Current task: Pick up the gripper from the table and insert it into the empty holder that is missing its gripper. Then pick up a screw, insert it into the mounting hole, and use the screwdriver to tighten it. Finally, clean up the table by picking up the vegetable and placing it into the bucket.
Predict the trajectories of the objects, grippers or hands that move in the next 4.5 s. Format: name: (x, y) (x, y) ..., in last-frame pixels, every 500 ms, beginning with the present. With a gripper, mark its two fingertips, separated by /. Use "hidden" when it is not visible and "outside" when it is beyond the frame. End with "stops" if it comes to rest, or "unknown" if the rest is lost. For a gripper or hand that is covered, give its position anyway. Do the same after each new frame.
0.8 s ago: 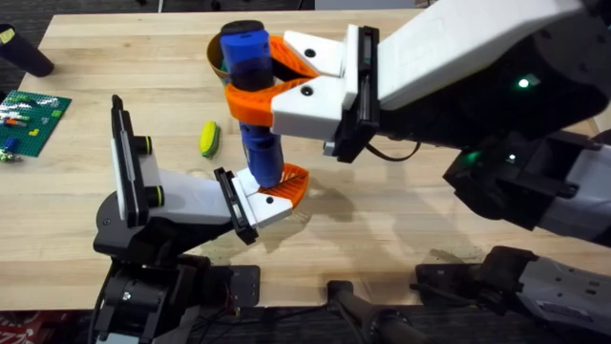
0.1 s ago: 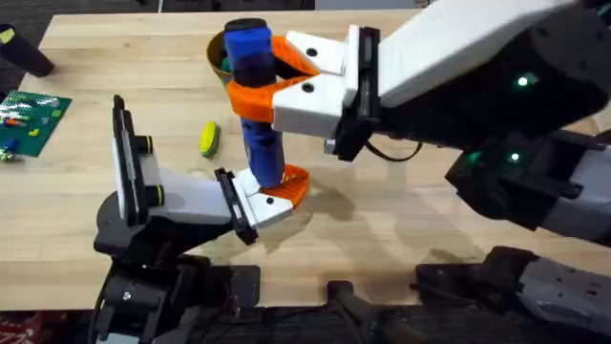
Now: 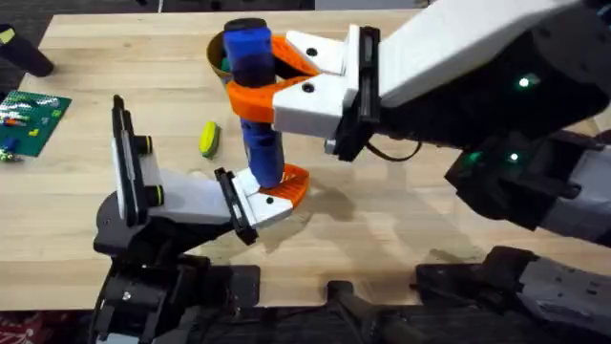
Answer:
blue electric screwdriver: (257, 101) (254, 99) (251, 69) (249, 72) (247, 75) (246, 79) (244, 84) (243, 86) (227, 62) (203, 24)
right gripper: (230, 93)/(240, 53) (226, 94)/(235, 52) (219, 55)/(233, 5) (218, 62)/(231, 12) (216, 69)/(229, 19) (215, 74)/(227, 25) (214, 77)/(225, 30) (212, 79)/(223, 32) (211, 81)/(221, 34) outside

